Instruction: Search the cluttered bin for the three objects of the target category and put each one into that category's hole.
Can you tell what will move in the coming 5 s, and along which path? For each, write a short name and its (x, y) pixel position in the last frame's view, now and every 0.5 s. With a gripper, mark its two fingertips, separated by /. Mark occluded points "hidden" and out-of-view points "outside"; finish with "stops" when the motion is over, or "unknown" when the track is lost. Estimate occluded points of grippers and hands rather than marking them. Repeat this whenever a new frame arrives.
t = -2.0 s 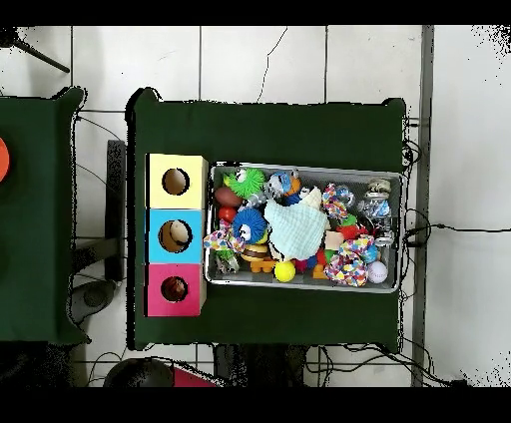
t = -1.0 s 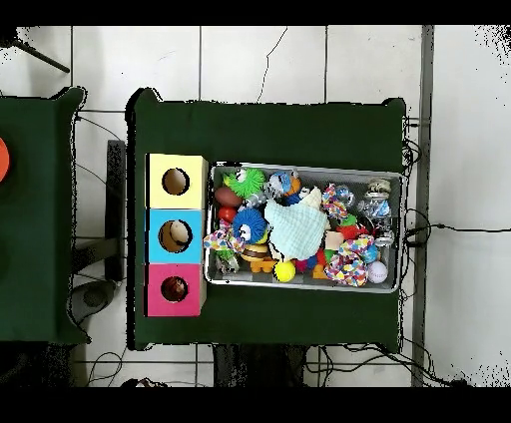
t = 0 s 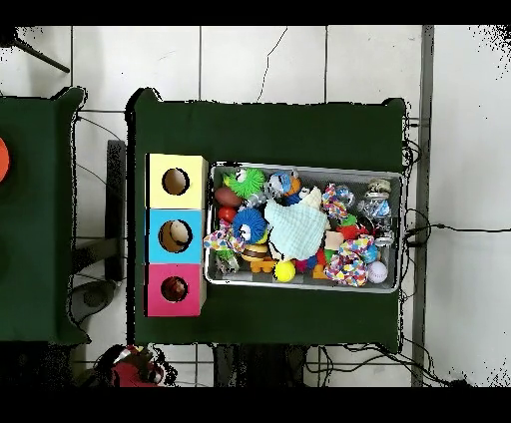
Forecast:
gripper: (155, 351)/(155, 351) (154, 331)/(154, 331) (182, 308)/(182, 308) (200, 291)/(200, 291) (181, 291)/(181, 291) (168, 295)/(168, 295) (170, 293)/(170, 293) (177, 286)/(177, 286) (176, 279)/(176, 279) (174, 275)/(174, 275) (182, 274)/(182, 274)

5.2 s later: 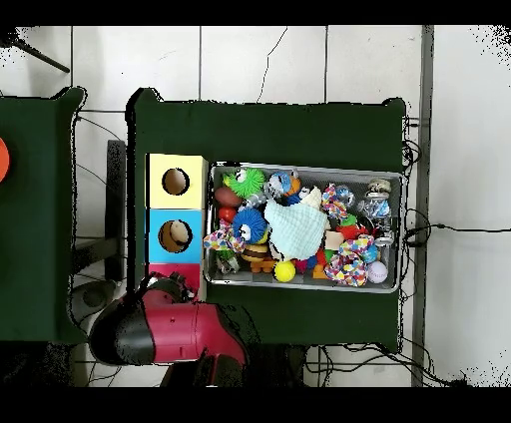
gripper: (185, 274)/(185, 274) (189, 275)/(189, 275) (190, 279)/(190, 279) (185, 282)/(185, 282) (182, 283)/(182, 283) (180, 284)/(180, 284) (177, 274)/(177, 274) (173, 269)/(179, 271) (168, 268)/(184, 273) (164, 266)/(180, 271) (155, 268)/(172, 272)

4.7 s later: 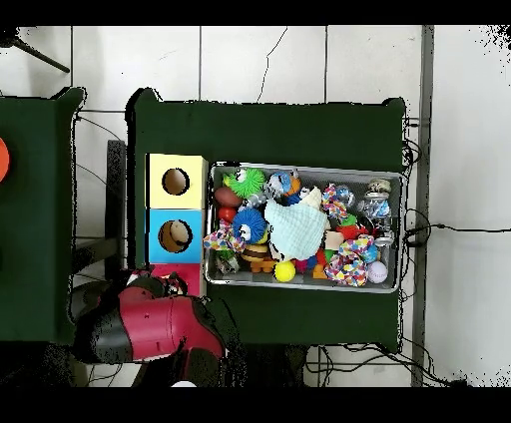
gripper: (161, 266)/(177, 271) (153, 269)/(170, 274) (163, 280)/(163, 280) (169, 295)/(169, 295) (176, 307)/(176, 307) (176, 308)/(176, 308) (176, 308)/(176, 308) (178, 304)/(178, 304) (176, 298)/(176, 298) (172, 290)/(172, 290) (171, 288)/(171, 288)

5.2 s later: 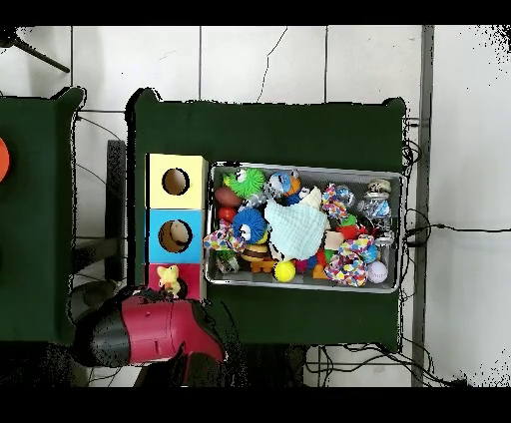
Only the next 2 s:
small yellow plush toy: (168, 279) hidden hidden (176, 288) (176, 288)
gripper: (172, 292)/(172, 292) (172, 309)/(172, 309) (171, 304)/(171, 304) (191, 299)/(191, 299) (201, 304)/(201, 304)

